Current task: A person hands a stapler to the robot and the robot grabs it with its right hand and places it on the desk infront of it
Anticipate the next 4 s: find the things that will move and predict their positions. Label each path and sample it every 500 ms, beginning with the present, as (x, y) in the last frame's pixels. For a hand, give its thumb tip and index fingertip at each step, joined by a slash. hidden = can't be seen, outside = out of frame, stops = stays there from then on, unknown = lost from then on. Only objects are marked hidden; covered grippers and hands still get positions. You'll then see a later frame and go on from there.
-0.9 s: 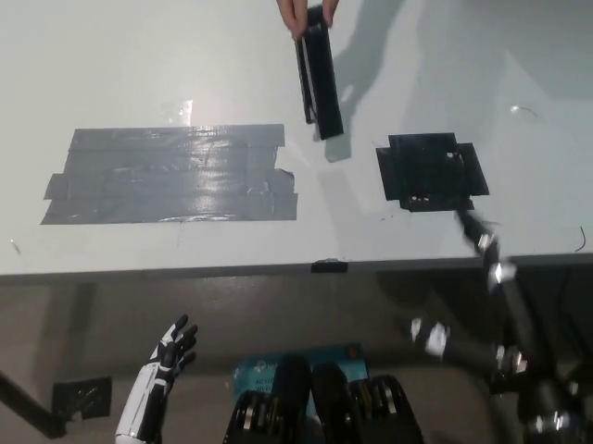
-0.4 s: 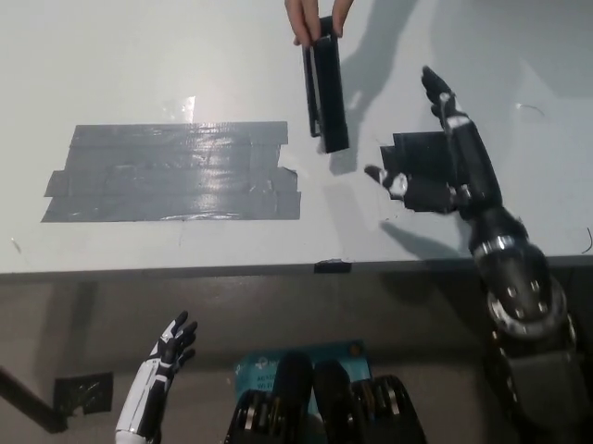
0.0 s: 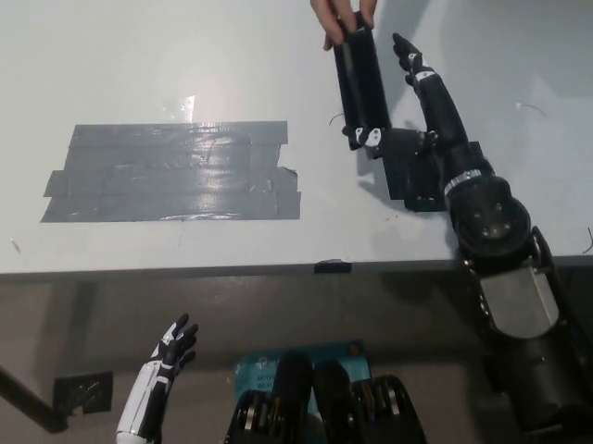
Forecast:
black stapler: (362, 82) (374, 87) (386, 101) (390, 85) (372, 105) (372, 168) (371, 182) (373, 178) (374, 178)
left robot hand: (195, 354)/(187, 314) (195, 352)/(188, 313) (196, 349)/(188, 308) (200, 344)/(190, 301) (202, 346)/(191, 302) (208, 331)/(189, 294) (209, 327)/(190, 293) (209, 326)/(191, 293) (201, 337)/(191, 300)
right robot hand: (343, 130)/(395, 34) (333, 120)/(385, 33) (354, 122)/(388, 67) (368, 98)/(389, 68) (352, 121)/(363, 71) (351, 184)/(355, 135) (356, 178)/(369, 103) (367, 130)/(398, 28) (398, 190)/(451, 56)
human hand: (371, 27)/(353, 31) (385, 28)/(374, 34) (399, 34)/(372, 44) outside outside outside outside outside outside

